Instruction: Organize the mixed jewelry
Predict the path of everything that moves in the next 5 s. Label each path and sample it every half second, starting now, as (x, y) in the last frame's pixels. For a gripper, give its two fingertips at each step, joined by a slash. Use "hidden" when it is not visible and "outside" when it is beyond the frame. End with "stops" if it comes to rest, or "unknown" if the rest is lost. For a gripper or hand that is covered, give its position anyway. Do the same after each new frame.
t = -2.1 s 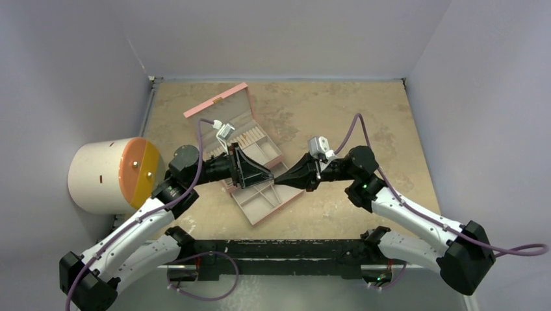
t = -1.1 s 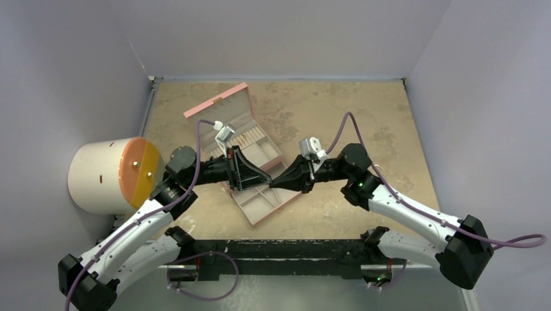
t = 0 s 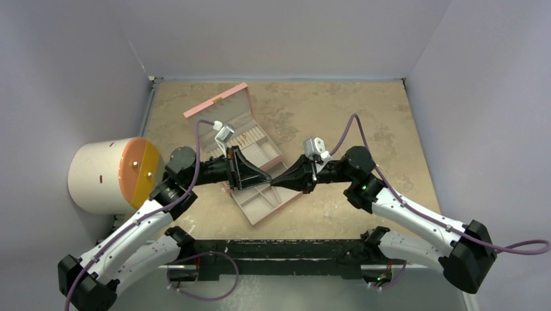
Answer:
robot's left gripper: (271, 177)/(271, 178) (269, 176)/(269, 177) (268, 175)/(269, 176) (270, 177)/(270, 177) (270, 177)/(270, 178) (270, 177)/(271, 178) (270, 177)/(271, 178) (271, 175)/(272, 178) (273, 180)/(272, 183) (273, 184)/(272, 186) (273, 187)/(273, 189)

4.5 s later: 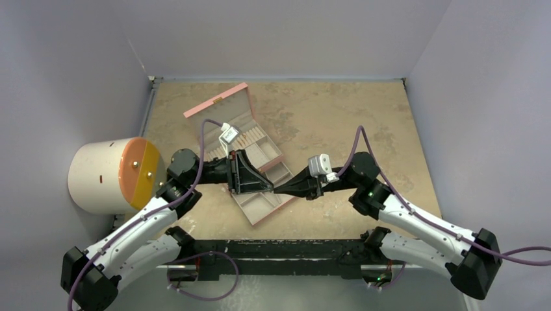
small earring: (273, 191) (273, 192) (273, 192) (271, 188) (268, 178) (266, 165) (261, 158) stops
robot's left gripper: (273, 184)/(272, 186) (273, 188)/(273, 189) (272, 187)/(272, 189) (271, 185)/(271, 188) (268, 174)/(268, 177) (263, 164)/(264, 167) (260, 157)/(260, 160) (259, 156)/(259, 158) (260, 158)/(260, 159) stops
robot's right gripper: (273, 190)/(273, 190) (274, 192)/(274, 192) (274, 192)/(274, 192) (273, 188)/(273, 188) (270, 177)/(270, 177) (267, 162)/(267, 162) (263, 156)/(263, 156) stops

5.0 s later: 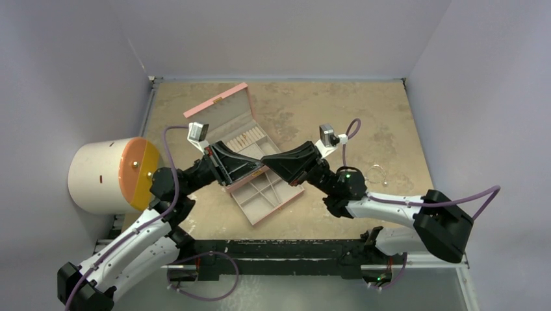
small earring: (261, 161) (265, 167) (272, 179) (271, 202) (270, 209) (270, 210) (271, 210) (270, 210) (270, 210) (271, 208) (274, 200)
robot's left gripper: (262, 161)/(262, 162) (265, 165)/(265, 165) (271, 177)/(271, 178) (270, 201)/(270, 202) (270, 207)/(270, 208) (271, 208)/(271, 209) (271, 208)/(271, 209) (271, 208)/(271, 209) (270, 208)/(270, 210) (270, 198)/(271, 203) (272, 188)/(272, 192)
robot's right gripper: (262, 158)/(262, 158) (280, 164)/(280, 156) (281, 179)/(284, 169) (282, 208)/(279, 193) (273, 210)/(269, 198) (273, 211)/(270, 203) (271, 210)/(269, 205) (271, 209)/(271, 209) (271, 209)/(271, 209) (272, 209)/(272, 209) (275, 200)/(275, 200)

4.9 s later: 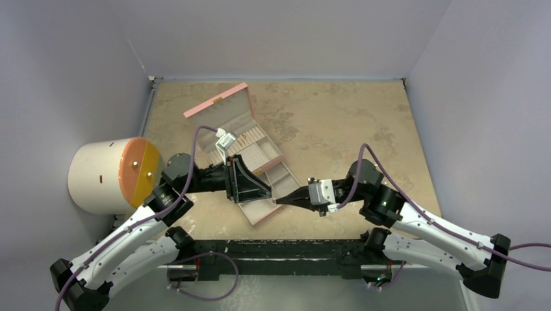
small earring: (275, 201) (273, 191) (272, 191) (272, 190) (272, 188) (267, 181) (257, 170) (251, 163) stops
robot's left gripper: (271, 189)/(271, 193) (273, 186)/(272, 188) (272, 187)/(271, 188) (272, 188)/(272, 188) (272, 188)/(272, 188) (269, 177)/(270, 177) (254, 163)/(255, 163) (249, 160)/(250, 160) stops
robot's right gripper: (276, 202)/(276, 202) (273, 192)/(273, 192) (271, 191)/(271, 191) (271, 190)/(271, 190) (274, 193)/(274, 188) (288, 188)/(290, 179) stops

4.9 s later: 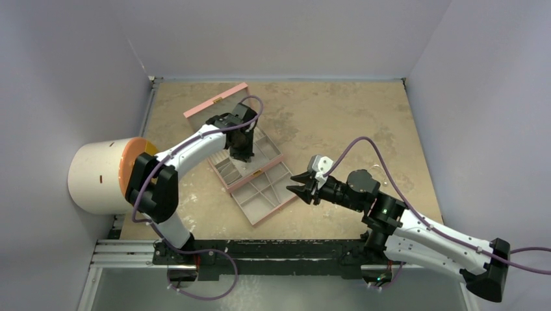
thin metal bracelet: (375, 174) (375, 174) (375, 174) (375, 174) hidden (375, 174) (375, 174) (372, 174) (367, 176) (359, 171) (333, 167)
robot's left gripper: (248, 160)/(249, 160) (247, 160)/(252, 160) (244, 155)/(252, 156) (248, 147)/(257, 149) (249, 163)/(257, 166) (247, 168)/(255, 172) stops
robot's right gripper: (286, 186)/(290, 178) (287, 188)/(291, 177) (293, 185)/(303, 173) (313, 172)/(328, 168) (345, 167)/(360, 170) (360, 170)/(372, 176) (362, 171)/(370, 175) (362, 172)/(366, 174) (358, 172)/(358, 172) (352, 165)/(352, 165) (325, 165)/(325, 165)

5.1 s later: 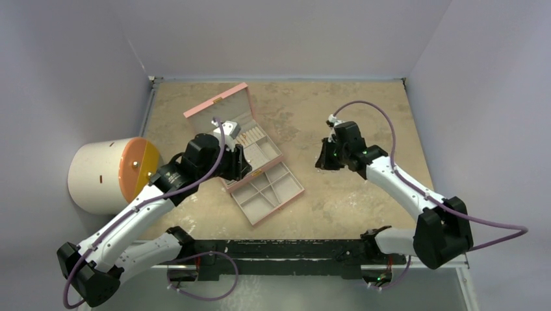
thin metal bracelet: (325, 167) (293, 171) (282, 179) (286, 185) stops
robot's left gripper: (243, 165)/(251, 167) (237, 161)/(246, 163) (236, 160)/(245, 162) (236, 160)/(245, 162) (236, 160)/(245, 162) (236, 160)/(245, 162) (236, 160)/(245, 162) (223, 153)/(233, 155) (206, 147)/(217, 147) stops
robot's right gripper: (317, 165)/(317, 165) (286, 172)/(286, 172) (276, 185)/(276, 185) (283, 191)/(283, 191) (283, 189)/(283, 189) (280, 195)/(282, 195) (283, 184)/(287, 184) (284, 183)/(288, 182) (280, 205)/(284, 203) (279, 210)/(284, 207) (278, 206)/(280, 205)

